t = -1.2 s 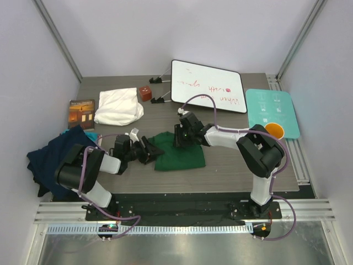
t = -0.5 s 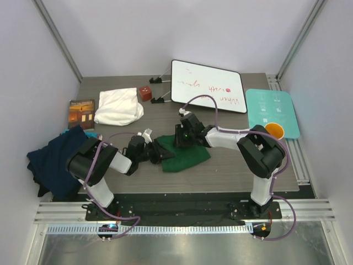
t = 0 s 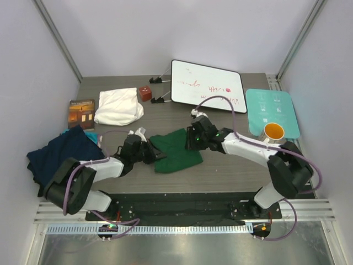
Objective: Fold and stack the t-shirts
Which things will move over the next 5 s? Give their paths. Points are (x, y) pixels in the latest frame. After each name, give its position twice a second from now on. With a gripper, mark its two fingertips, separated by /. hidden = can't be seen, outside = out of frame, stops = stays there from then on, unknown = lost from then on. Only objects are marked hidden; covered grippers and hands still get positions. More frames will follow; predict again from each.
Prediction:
green t-shirt: (176, 151) (144, 140) (118, 140) (93, 134) (83, 139) (76, 146) (69, 153) (67, 156) (65, 161) stops
robot's left gripper: (164, 155)/(165, 155) (135, 142)/(137, 141) (111, 141)/(113, 140) (83, 132)/(84, 130) (69, 140)/(71, 138) (61, 155)/(63, 154) (59, 163)/(60, 162) (59, 170)/(66, 163) (44, 158)/(54, 144) (62, 161)/(69, 150) (71, 146)/(78, 137)
robot's right gripper: (186, 147)/(192, 146) (205, 136)/(212, 137) (206, 140)/(212, 141) (206, 143)/(211, 144) (204, 145)/(210, 145) (203, 147)/(208, 148) (201, 150)/(207, 150) (200, 151)/(205, 152) (199, 152)/(204, 152) (200, 153)/(205, 154) (200, 154)/(205, 155)

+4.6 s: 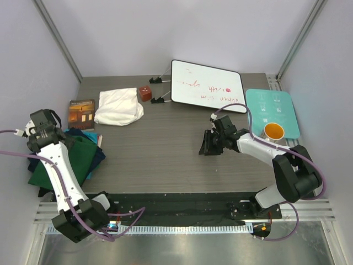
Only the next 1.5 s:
robot's left gripper: (63, 157)/(70, 146) (78, 143)/(87, 135) (110, 93)/(121, 87) (146, 144)/(157, 142)
robot's right gripper: (200, 153)/(205, 154) (200, 155)/(205, 155) (202, 156)/(207, 157) (207, 160)/(212, 160)

